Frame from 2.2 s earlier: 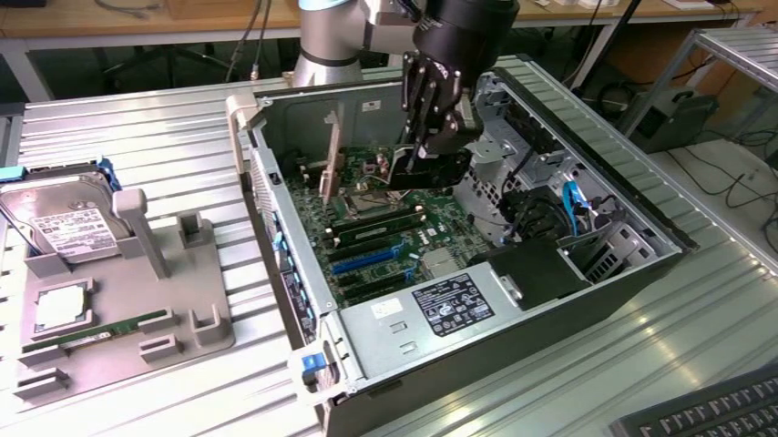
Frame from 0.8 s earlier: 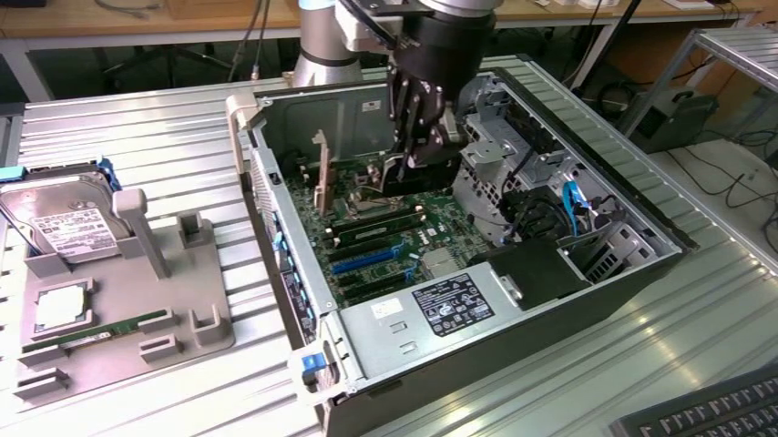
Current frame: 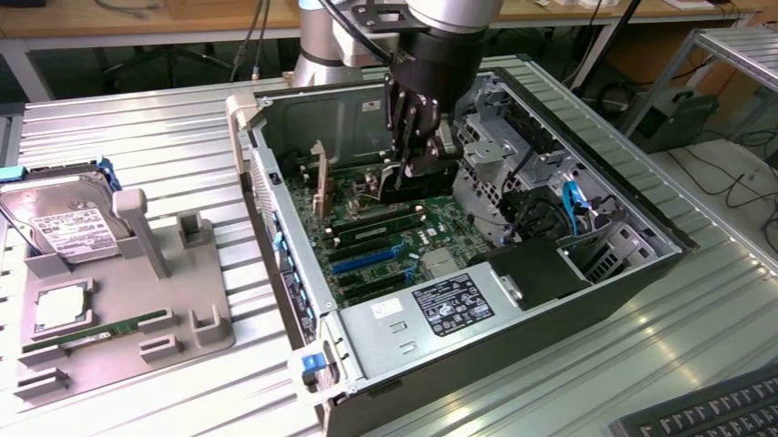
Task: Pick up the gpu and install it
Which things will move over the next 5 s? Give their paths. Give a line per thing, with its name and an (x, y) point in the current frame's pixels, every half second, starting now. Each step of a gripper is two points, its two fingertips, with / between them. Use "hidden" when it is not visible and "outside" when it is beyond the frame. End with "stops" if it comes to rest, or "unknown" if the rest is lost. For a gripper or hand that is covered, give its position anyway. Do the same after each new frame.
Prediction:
graphics card with black heatsink: (387, 186) (386, 195) (382, 203) (379, 211) (376, 219) (372, 225) (370, 231) (368, 234) (367, 236) stops
gripper: (400, 177)/(406, 188) (401, 185)/(406, 196) (395, 195)/(400, 206) (390, 202)/(395, 213) (387, 209)/(392, 220) (385, 214)/(390, 225) (382, 220)/(387, 231) (381, 223)/(386, 234) (379, 227)/(384, 237) stops

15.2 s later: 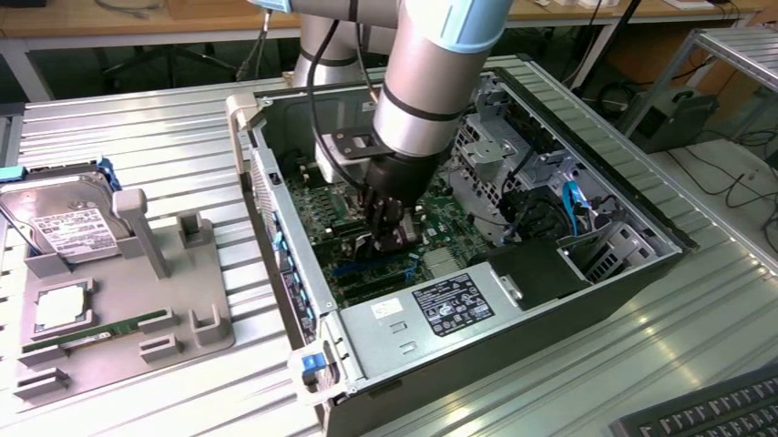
gripper: (369, 245)/(374, 255) (368, 245)/(372, 256) (367, 244)/(372, 254) (366, 243)/(371, 253) (366, 243)/(371, 253) (366, 229)/(375, 248) (368, 218)/(376, 235) (371, 223)/(373, 227) stops

